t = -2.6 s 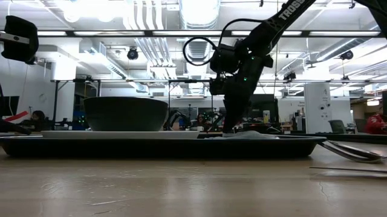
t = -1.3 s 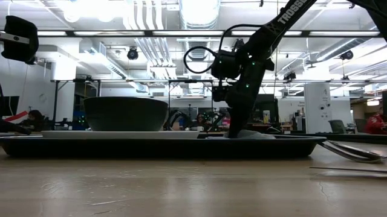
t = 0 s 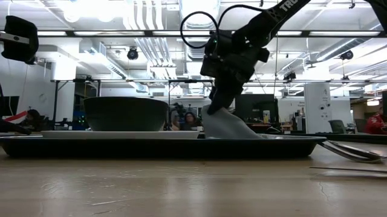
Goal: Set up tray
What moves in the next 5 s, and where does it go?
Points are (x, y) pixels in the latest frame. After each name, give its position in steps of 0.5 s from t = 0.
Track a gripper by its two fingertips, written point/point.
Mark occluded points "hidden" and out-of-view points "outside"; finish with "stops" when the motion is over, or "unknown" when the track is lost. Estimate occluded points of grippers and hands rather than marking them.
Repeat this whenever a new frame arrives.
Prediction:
light grey napkin: (229, 126) (226, 127) (228, 131) (229, 135) (229, 135) (229, 135) (229, 135) (232, 135) (234, 135) (239, 135) (244, 135)
robot's right gripper: (208, 113)/(208, 113) (203, 111)/(203, 116) (212, 115)/(214, 118) (196, 97)/(204, 104) (194, 78)/(202, 94) (265, 92)/(272, 101) (225, 92)/(228, 103) (226, 137)/(225, 138) (235, 143)/(236, 143) (246, 144)/(249, 144) (248, 142)/(252, 142)

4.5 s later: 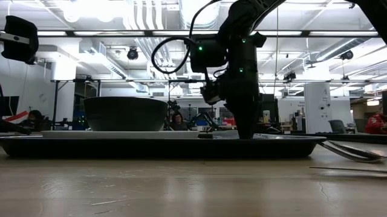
fork with pale handle: (362, 156) (362, 156) (362, 156) (362, 156) (362, 156) (362, 156) (362, 156) (362, 156) (362, 156) (365, 155) (370, 155)
robot's right gripper: (246, 144)/(249, 144) (248, 142)/(252, 142) (245, 96)/(252, 103) (285, 93)/(294, 101) (339, 90)/(352, 93) outside outside outside outside outside outside

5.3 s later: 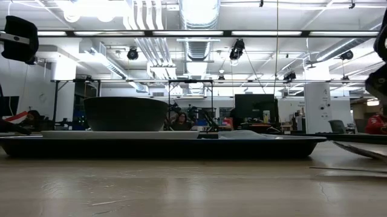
fork with pale handle: (372, 154) (350, 133) (327, 111) (300, 95) (269, 109) (254, 124) (252, 128) (249, 133) (247, 136) stops
robot's right gripper: outside outside (356, 83)/(357, 83) (292, 100)/(293, 100) (267, 110)/(268, 111) (249, 126)/(250, 126) (251, 131)/(251, 131) (248, 131)/(254, 132) (242, 130)/(248, 131) (238, 130)/(244, 132) (245, 144)/(251, 145)

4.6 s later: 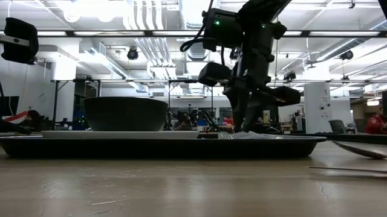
light grey napkin: (244, 135) (244, 135) (237, 135) (233, 135) (235, 135) (237, 136) (240, 136) (243, 136) stops
fork with pale handle: (247, 136) (247, 136) (233, 133) (227, 132) (233, 134) (239, 135) (246, 136) (251, 136) stops
robot's right gripper: (239, 131)/(245, 133) (244, 151)/(249, 152) (242, 149)/(243, 149) (222, 131)/(223, 131) (242, 142)/(243, 142) (245, 148)/(252, 148) (245, 148)/(255, 148) (251, 148)/(262, 148) (247, 145)/(259, 145) (243, 126)/(255, 127) (250, 111)/(258, 113)

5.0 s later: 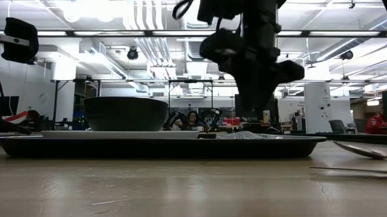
spoon with teal handle: (364, 151) (364, 151) (364, 151) (364, 151) (364, 151) (364, 151) (363, 140) (359, 122) (340, 111) (282, 99) (240, 112)
robot's right gripper: (250, 111)/(258, 113) (280, 105)/(284, 107) (346, 104)/(348, 104) outside outside outside outside outside (360, 124)/(364, 124) (273, 98)/(277, 99) (229, 117)/(234, 118)

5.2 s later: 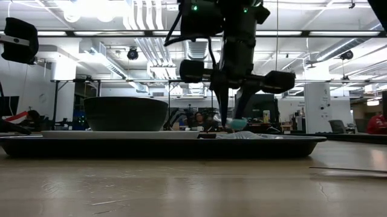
spoon with teal handle: (231, 122) (232, 130) (234, 135) stops
robot's right gripper: (227, 125)/(232, 126) (230, 135)/(235, 136) (232, 146)/(237, 146) (226, 144)/(237, 146) (227, 129)/(237, 130) (217, 99)/(227, 102) (228, 64)/(236, 71) (314, 32)/(311, 43) outside outside outside

